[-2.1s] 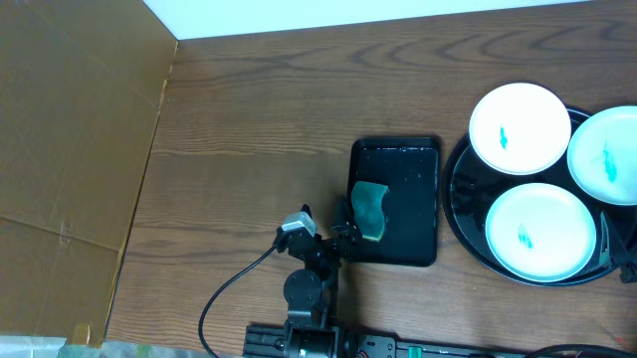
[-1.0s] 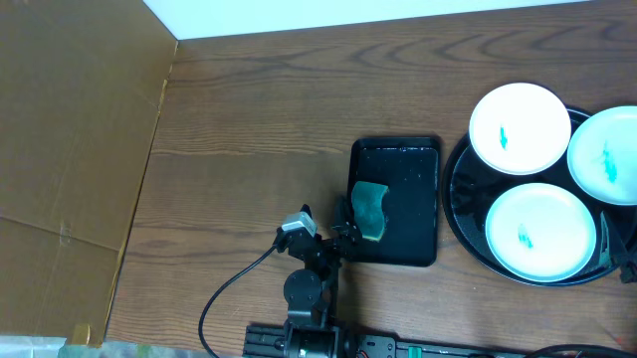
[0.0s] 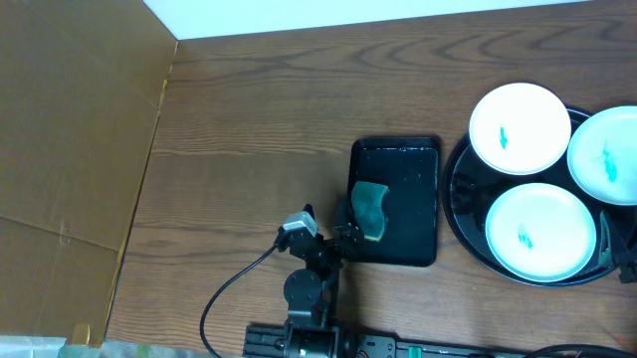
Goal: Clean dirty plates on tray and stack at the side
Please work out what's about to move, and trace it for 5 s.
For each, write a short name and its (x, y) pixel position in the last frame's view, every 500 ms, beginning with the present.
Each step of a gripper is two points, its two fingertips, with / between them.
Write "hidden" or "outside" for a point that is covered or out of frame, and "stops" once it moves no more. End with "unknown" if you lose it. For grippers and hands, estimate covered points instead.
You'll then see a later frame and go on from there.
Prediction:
green and yellow sponge: (369, 210) (369, 210) (369, 210) (369, 210) (369, 211) (373, 209) (380, 203) (388, 197) (390, 201) (386, 202) (402, 195)
black rectangular tray: (392, 201) (392, 201) (392, 201) (392, 201) (392, 201) (392, 204) (392, 207) (392, 207) (391, 209) (388, 217) (388, 217)
left gripper: (309, 205)/(343, 197) (312, 202)/(347, 194) (333, 195)/(365, 193) (340, 203)/(372, 201) (352, 206)/(383, 205) (361, 205)/(385, 204) (369, 202)/(391, 202) (377, 200)/(400, 200) (380, 201)/(401, 201) (377, 201)/(397, 201) (389, 196)/(411, 197)
right gripper: (603, 211)/(635, 211) (607, 214)/(635, 214) (600, 197)/(622, 204) (583, 219)/(599, 215) (580, 228)/(598, 227) (598, 228)/(612, 229) (607, 228)/(620, 229) (602, 231)/(617, 231) (599, 235)/(614, 231) (589, 233)/(599, 227) (577, 224)/(582, 221)

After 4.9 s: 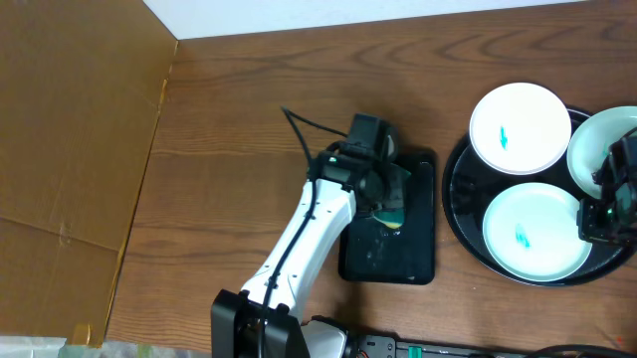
green and yellow sponge: (391, 197) (443, 185) (468, 198) (493, 212) (532, 216) (498, 218) (505, 210) (536, 230) (511, 223) (486, 215) (439, 193)
white plate: (520, 128) (529, 124) stops
mint green plate: (538, 232) (532, 228) (527, 225) (523, 223) (525, 224) (525, 224) (522, 223) stops
left gripper: (379, 198)/(401, 198) (429, 187)/(449, 191) (456, 197)/(475, 202) (484, 208)/(501, 214) (521, 213)/(539, 219) (490, 212)/(510, 218) (495, 207)/(515, 212) (527, 224)/(546, 230) (504, 218)/(524, 224) (481, 211)/(500, 218) (433, 191)/(452, 198)
right gripper: (578, 224)/(583, 221) (571, 223)/(576, 220) (566, 222)/(571, 219) (561, 222)/(566, 219) stops

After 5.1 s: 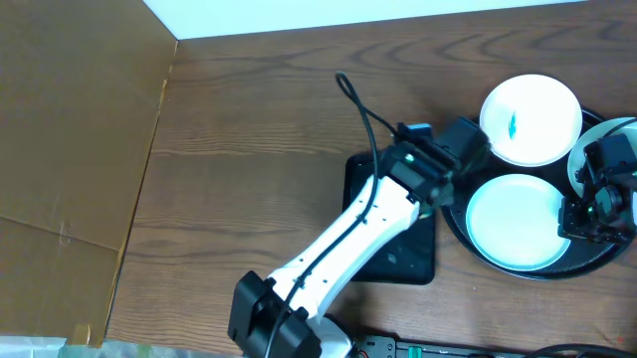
green and yellow sponge: (428, 188) (390, 215) stops
mint green plate: (519, 222) (519, 222) (520, 223) (523, 200) (445, 155) (411, 167) (401, 168) (404, 160) stops
left gripper: (422, 186)/(442, 193) (383, 209)/(406, 210) (370, 204)/(403, 203) (364, 210)/(397, 210) stops
right gripper: (558, 222)/(563, 219) (558, 222)/(563, 219) (559, 222)/(564, 219) (571, 208)/(576, 205) (495, 164)/(500, 162) (443, 175)/(448, 171) (419, 178)/(424, 174) (413, 175)/(420, 171) (409, 176)/(416, 172) stops

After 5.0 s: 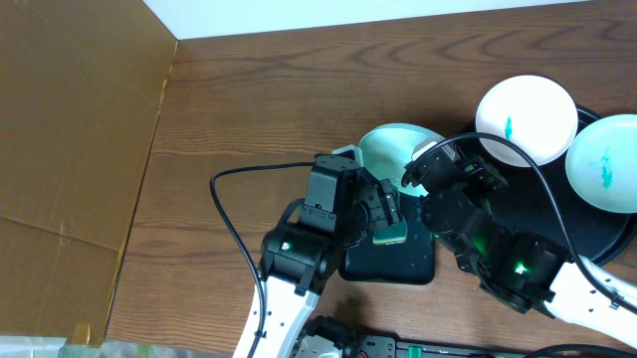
mint green plate: (403, 160) (403, 160) (419, 158) (436, 157) (449, 155) hidden hidden hidden hidden hidden hidden
right gripper: (406, 178)/(413, 174) (406, 178)/(413, 174) (436, 174)/(443, 170) (467, 169)/(472, 166) (491, 166)/(496, 163) outside outside outside outside outside outside

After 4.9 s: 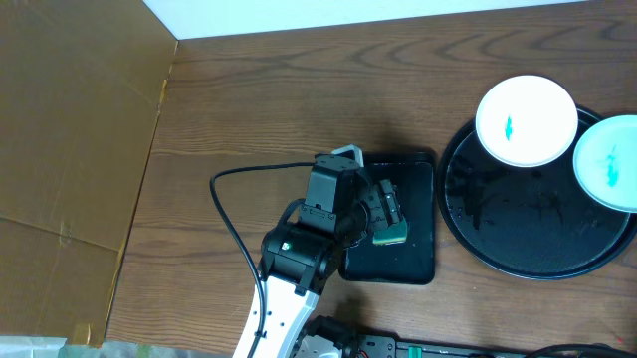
mint green plate: (626, 163) (622, 164) (619, 166) (602, 182) (543, 207) (534, 223) stops
left gripper: (364, 210)/(397, 210) (364, 210)/(397, 210) (364, 210)/(397, 210) (364, 210)/(397, 210) (364, 210)/(397, 210) (364, 210)/(397, 210) (370, 212)/(402, 212) (379, 214)/(405, 214) (379, 215)/(403, 215) (380, 212)/(403, 212) (383, 205)/(405, 205)
right gripper: outside outside outside outside (591, 201)/(597, 198) (582, 206)/(589, 201) (589, 200)/(605, 203) (591, 200)/(608, 206) (591, 201)/(608, 207) (589, 203)/(604, 207) (582, 207)/(593, 207)

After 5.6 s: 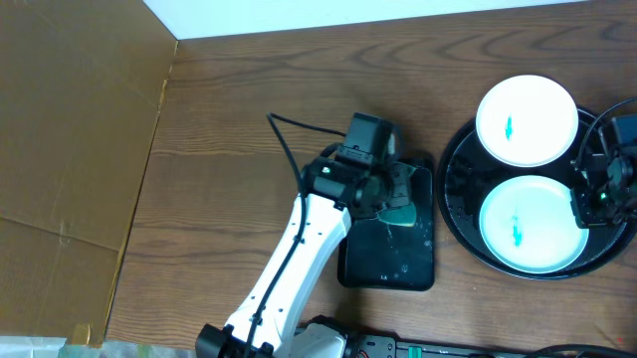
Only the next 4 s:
green and yellow sponge: (398, 196) (442, 203) (486, 211) (514, 217) (532, 223) (508, 222) (516, 221) (536, 224) (524, 225)
left gripper: (386, 196)/(407, 197) (432, 203)/(453, 206) (478, 210)/(498, 215) (505, 214)/(525, 220) (519, 216)/(539, 221) (501, 219)/(520, 224) (507, 218)/(527, 223) (525, 218)/(545, 223) (514, 219)/(534, 224)

